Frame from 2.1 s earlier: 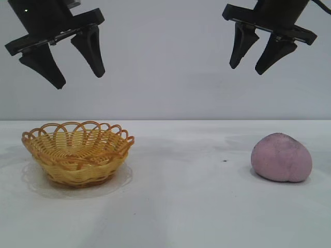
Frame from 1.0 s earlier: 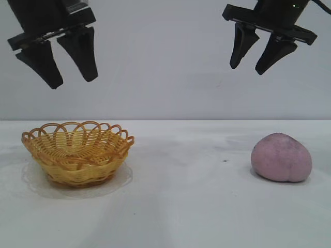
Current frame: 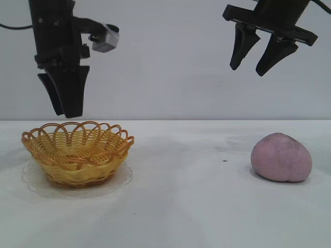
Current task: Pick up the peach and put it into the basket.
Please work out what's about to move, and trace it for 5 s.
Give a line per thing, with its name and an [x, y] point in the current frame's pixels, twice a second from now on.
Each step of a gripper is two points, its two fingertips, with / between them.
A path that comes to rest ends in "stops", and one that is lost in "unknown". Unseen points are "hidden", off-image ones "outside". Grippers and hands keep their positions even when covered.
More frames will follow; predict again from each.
yellow wicker basket: [78, 154] [79, 153] [88, 148] [123, 133] [146, 128] [158, 135] [158, 151] stops
left gripper: [62, 114]/[74, 116] [64, 136]/[74, 141] [67, 138]/[70, 141] [76, 121]/[84, 120] [85, 128]/[96, 125] [96, 142]/[107, 133] [97, 156]/[111, 148] [85, 151]/[128, 126] [49, 121]/[80, 109] [17, 105]/[28, 99] [0, 94]/[0, 92]

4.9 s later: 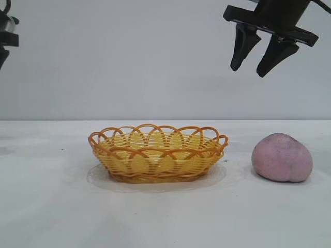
right gripper: [234, 70]/[261, 76] [234, 71]/[261, 77] [234, 71]/[261, 77] [237, 66]/[264, 72] [241, 60]/[268, 65] [247, 53]/[273, 57] [261, 37]/[288, 42] [275, 43]/[305, 48] [268, 76]/[301, 79] [257, 118]/[292, 118] [259, 142]/[292, 141]

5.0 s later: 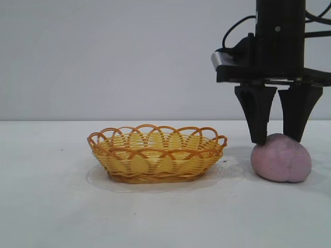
pink peach: [281, 158] [285, 155] [273, 79] [189, 86] [169, 126] [160, 144] [160, 147] stops
right gripper: [259, 143]/[292, 143] [276, 147]/[287, 144] [264, 72]/[275, 69] [183, 76]/[194, 73] [163, 114]/[175, 112] [152, 120]/[174, 119] [159, 110]/[192, 108] [231, 75]/[269, 74] [324, 72]/[327, 71] outside outside

